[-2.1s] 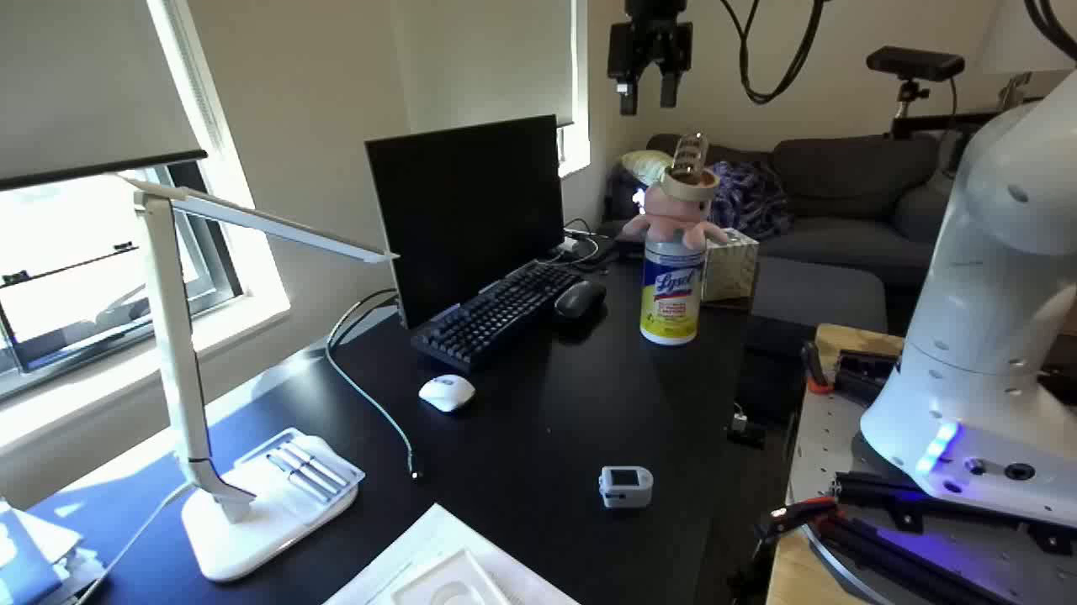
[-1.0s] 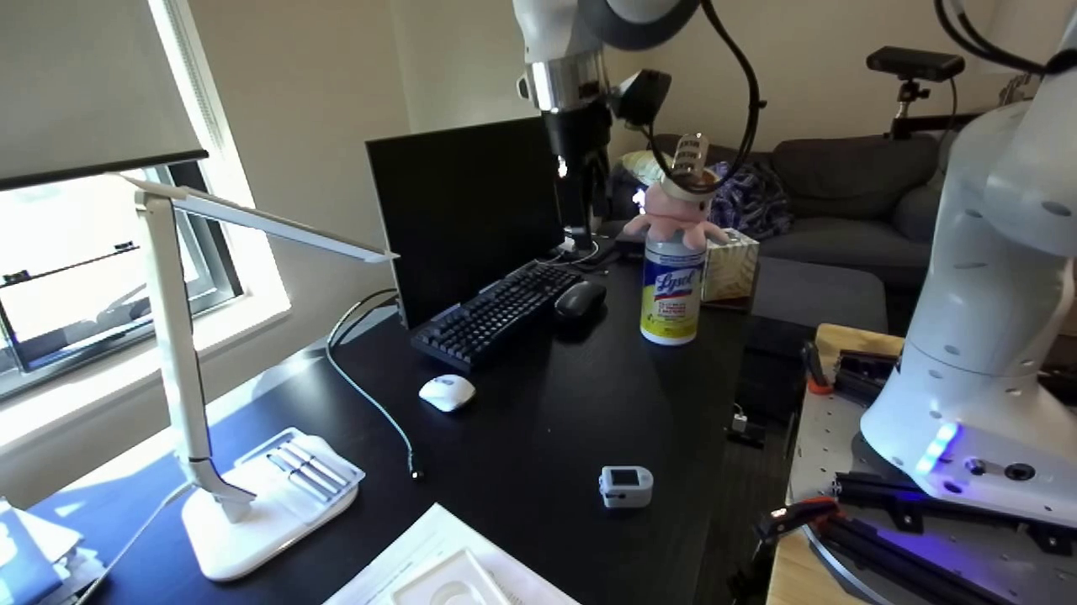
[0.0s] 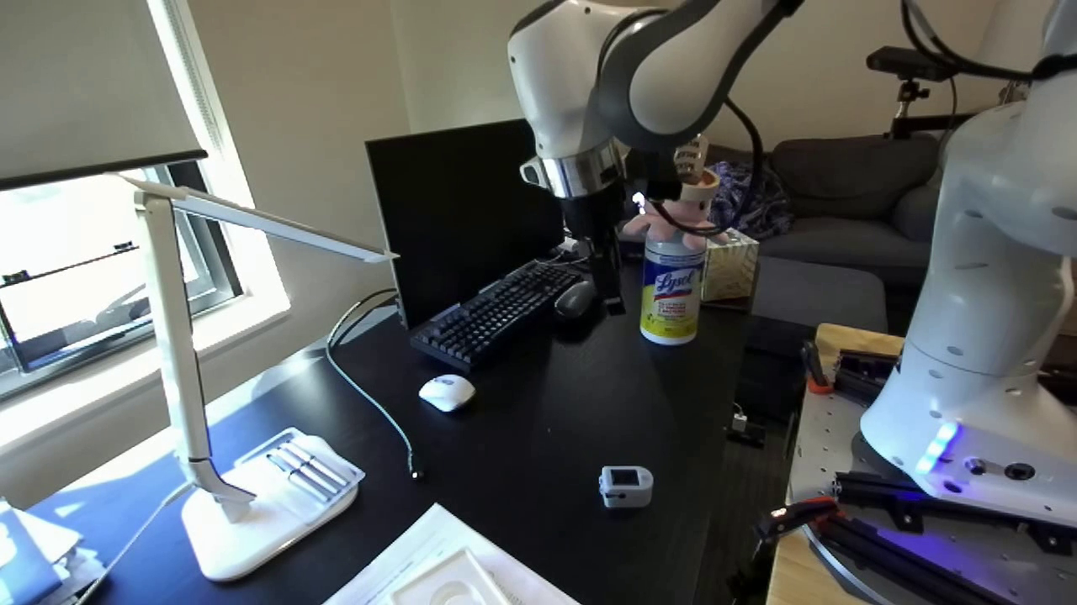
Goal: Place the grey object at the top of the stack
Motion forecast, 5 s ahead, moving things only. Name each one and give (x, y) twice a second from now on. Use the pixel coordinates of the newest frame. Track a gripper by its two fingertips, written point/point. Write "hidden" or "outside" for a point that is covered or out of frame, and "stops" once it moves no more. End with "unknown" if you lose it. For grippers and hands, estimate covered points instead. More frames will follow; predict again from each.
grey pulse oximeter: (626, 487) (626, 487) (626, 487) (626, 487) (626, 487) (626, 487) (622, 454) (614, 391) (633, 282) (645, 189) (657, 156)
gripper: (615, 271)/(617, 309) (647, 342)/(652, 384) (666, 383)/(670, 428) (646, 418)/(651, 467) (639, 452)/(644, 504) (628, 472)/(634, 512) (621, 473)/(622, 496) (616, 397)/(610, 414) (643, 283)/(633, 295) (654, 172)/(642, 181) (655, 165)/(643, 173)

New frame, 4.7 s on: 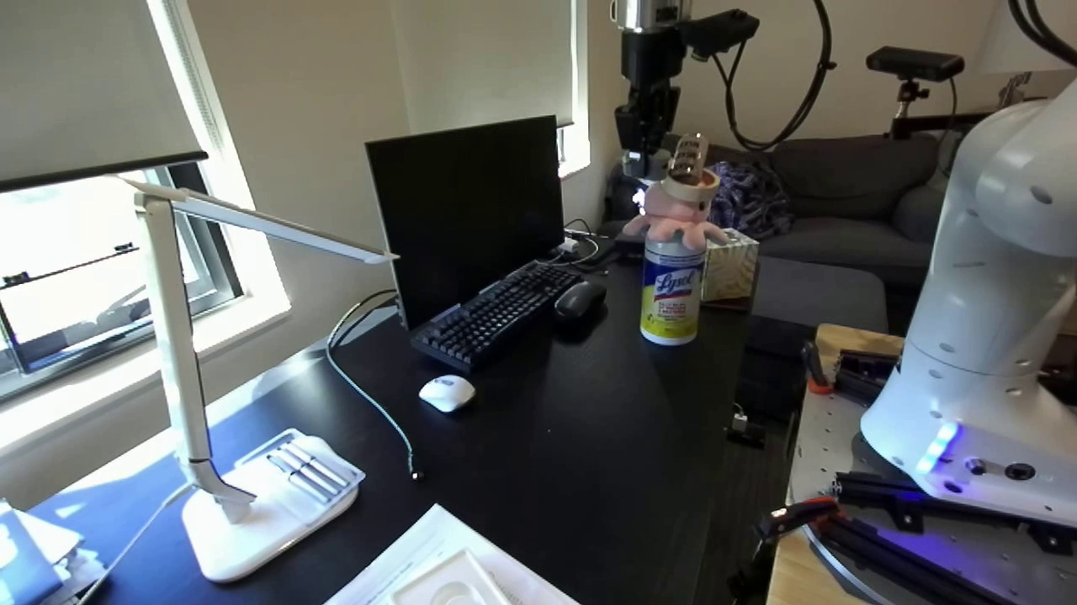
grey pulse oximeter: (646, 165) (662, 152) (679, 149) (683, 149) (686, 151) (688, 153) (685, 159) (680, 209) (703, 374) (739, 529) hidden
beige hair claw clip: (688, 160) (690, 160) (690, 160) (691, 158) (694, 158) (697, 159) (697, 160) (698, 160) (701, 161) (718, 170) (735, 180)
gripper: (652, 166)/(640, 175) (666, 157)/(652, 164) (694, 150)/(677, 155) (694, 156)/(676, 160) (697, 155)/(678, 158) (700, 158)/(680, 160) (697, 165)/(677, 167) (694, 165)/(664, 170) (699, 158)/(651, 165) (683, 149)/(637, 157) (662, 125)/(618, 138)

